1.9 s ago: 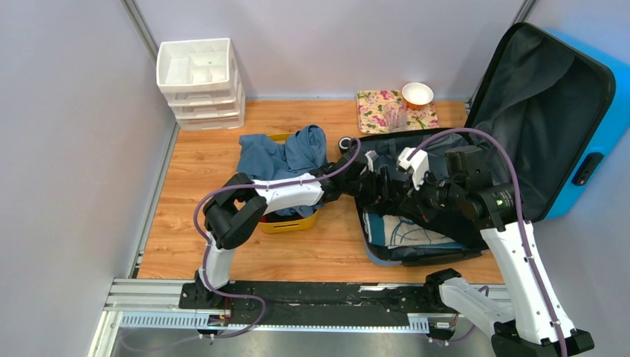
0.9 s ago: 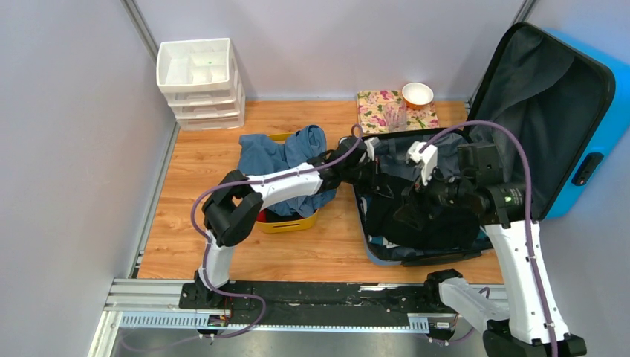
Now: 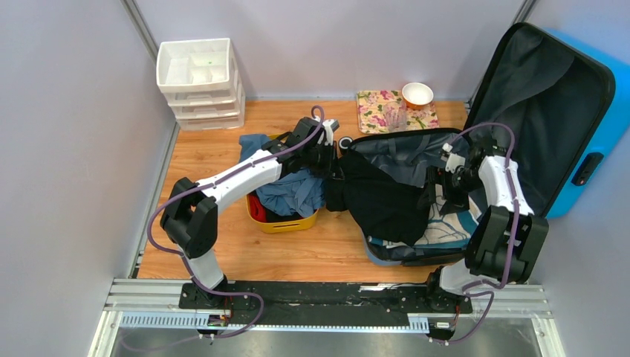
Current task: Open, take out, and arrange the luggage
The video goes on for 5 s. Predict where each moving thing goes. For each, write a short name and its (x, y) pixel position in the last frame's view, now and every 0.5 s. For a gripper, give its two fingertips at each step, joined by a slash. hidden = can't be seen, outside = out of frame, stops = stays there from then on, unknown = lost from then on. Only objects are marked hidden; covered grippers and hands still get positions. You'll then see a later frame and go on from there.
black garment: (378, 198) (378, 198) (380, 196) (365, 167) (318, 152) (289, 164) (278, 167) stops
teal and cream cartoon towel: (423, 217) (423, 217) (423, 217) (423, 217) (423, 217) (423, 217) (423, 217) (423, 217) (423, 217) (422, 214) (419, 199)
robot's left gripper: (342, 176)/(342, 176) (343, 175)/(343, 175) (343, 175)/(343, 175) (341, 150)/(341, 150) (262, 122)/(262, 122) (239, 177)/(243, 177) (210, 131)/(232, 130) (241, 129)/(260, 130) (242, 132)/(261, 132) stops
robot's right gripper: (418, 207)/(440, 212) (412, 208)/(429, 215) (421, 200)/(421, 200) (412, 167)/(412, 167) (343, 127)/(343, 127) (309, 156)/(315, 153) (365, 135)/(385, 125) (381, 231)/(396, 220) (374, 234)/(391, 225) (387, 223)/(387, 223) (396, 201)/(396, 201)

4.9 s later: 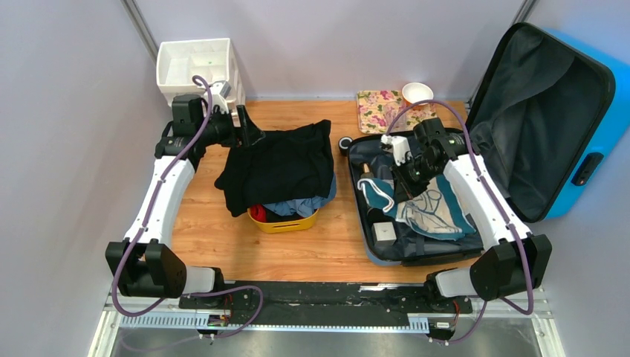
black garment: (278, 167) (278, 167) (278, 167) (278, 167) (278, 167) (278, 167) (278, 167) (282, 169) (290, 135) (291, 129) (291, 129)
teal and cream cartoon towel: (423, 206) (391, 153) (375, 121) (330, 143) (285, 164) (278, 183) (279, 183) (283, 182) (285, 146) (287, 139) (287, 139)
yellow basket: (285, 185) (285, 185) (285, 185) (285, 185) (285, 185) hidden hidden (285, 184) hidden (290, 153) (290, 153)
blue garment: (287, 171) (287, 171) (287, 171) (287, 171) (287, 171) (287, 171) (287, 171) (291, 171) (303, 149) stops
robot's left gripper: (245, 134)/(264, 134) (246, 138)/(265, 138) (248, 143)/(266, 143) (243, 147)/(261, 145) (220, 149)/(237, 143) (223, 157)/(240, 155) (237, 160)/(250, 163) (259, 187)/(271, 189) (263, 143)/(278, 143) (229, 131)/(247, 130) (249, 191)/(265, 178)
robot's right gripper: (396, 201)/(396, 201) (404, 136)/(404, 136) (392, 63)/(392, 63) (347, 24)/(348, 24) (295, 152)/(295, 151) (294, 210)/(294, 186) (287, 183)/(293, 163) (294, 161)/(305, 148) (305, 131)/(320, 119) (320, 108)/(338, 92) (336, 141)/(354, 126)

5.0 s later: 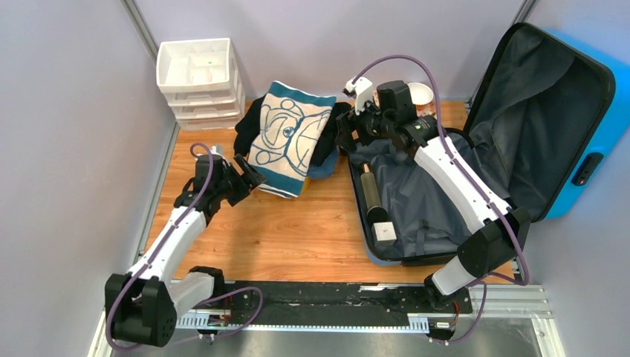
black garment: (291, 129) (305, 117) (316, 105) (319, 103) (320, 101) (323, 94) stops
teal and cream cartoon towel: (287, 139) (303, 118) (312, 103) (313, 101) (314, 98) (317, 86) (315, 81) stops
yellow basket: (290, 153) (303, 139) (312, 126) (314, 124) (315, 123) (319, 114) stops
blue garment: (302, 146) (314, 136) (320, 128) (321, 126) (321, 125) (320, 118) (316, 113) stops
robot's left gripper: (249, 191)/(265, 178) (258, 159)/(275, 149) (257, 109)/(277, 109) (272, 158)/(291, 165) (283, 170)/(302, 167) (282, 132)/(301, 132) (268, 117)/(286, 122) (174, 63)/(192, 64) (181, 83)/(196, 82) (178, 67)/(191, 66) (190, 73)/(191, 73)
robot's right gripper: (337, 141)/(354, 127) (347, 138)/(366, 124) (351, 146)/(369, 133) (362, 141)/(381, 130) (368, 144)/(387, 135) (371, 142)/(390, 134) (370, 143)/(389, 135) (369, 142)/(387, 135) (368, 144)/(387, 136) stops

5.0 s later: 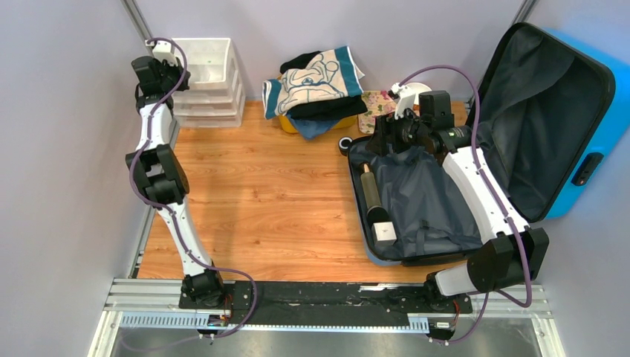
white drawer organizer: (202, 83) (207, 108) (231, 145) (249, 149) stops
frosted bottle with gold cap: (370, 186) (370, 186) (370, 186) (370, 186) (370, 186) (370, 186) (370, 186) (369, 187) (369, 166) (369, 139) (352, 141)
robot's left gripper: (190, 73)/(190, 73) (192, 93)/(192, 93) (220, 147)/(220, 147) (244, 145)/(253, 143) (232, 135)/(256, 134) (243, 157)/(262, 154) (246, 161)/(264, 157) (249, 158)/(267, 154) (255, 146)/(270, 145) (279, 129)/(290, 134) (327, 132)/(335, 142)
robot's right gripper: (367, 147)/(385, 140) (368, 148)/(386, 141) (372, 151)/(390, 143) (377, 157)/(397, 149) (377, 181)/(394, 176) (366, 191)/(379, 189) (363, 194)/(374, 192) (362, 198)/(376, 194) (364, 187)/(376, 184) (365, 148)/(375, 143) (339, 157)/(345, 149)

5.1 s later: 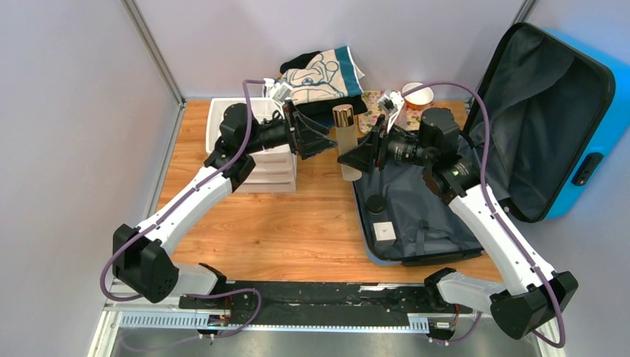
frosted bottle with gold cap: (348, 143) (338, 143) (336, 143) (305, 107) (280, 80) (276, 89) (272, 98) stops
robot's left gripper: (330, 131)/(338, 142) (339, 130)/(344, 141) (342, 134)/(345, 140) (290, 74)/(300, 77) (278, 73)/(290, 79) (273, 87)/(285, 92) (261, 86)/(283, 93) (239, 120)/(262, 129) (251, 144)/(271, 152) stops
robot's right gripper: (338, 158)/(343, 150) (329, 157)/(334, 150) (327, 159)/(332, 152) (354, 135)/(370, 123) (366, 140)/(383, 128) (368, 141)/(387, 129) (373, 153)/(395, 141) (389, 206)/(407, 192) (378, 231)/(394, 216) (374, 239)/(387, 222) (386, 211)/(392, 205)

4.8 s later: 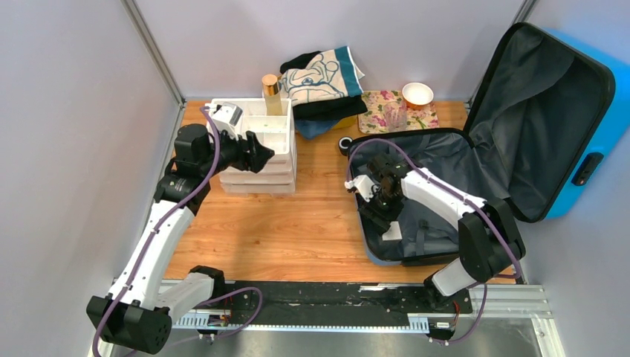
small white box: (390, 232) (381, 210) (379, 210) (379, 210) (379, 210) (379, 173) (347, 205) (339, 206) (331, 207) (323, 206) (282, 171)
robot's left gripper: (254, 144)/(273, 151) (255, 143)/(274, 150) (258, 143)/(276, 150) (275, 155)/(287, 164) (277, 158)/(289, 168) (280, 155)/(289, 171) (303, 191)/(304, 217) (315, 200)/(317, 225) (320, 203)/(322, 221) (321, 203)/(323, 218) (278, 170)/(287, 177)
robot's right gripper: (380, 233)/(388, 222) (390, 206)/(403, 192) (387, 218)/(394, 193) (386, 220)/(384, 196) (384, 218)/(380, 200) (384, 182)/(385, 165) (350, 219)/(346, 199) (336, 221)/(333, 202) (333, 220)/(330, 201) (330, 220)/(328, 201) (334, 191)/(339, 164)

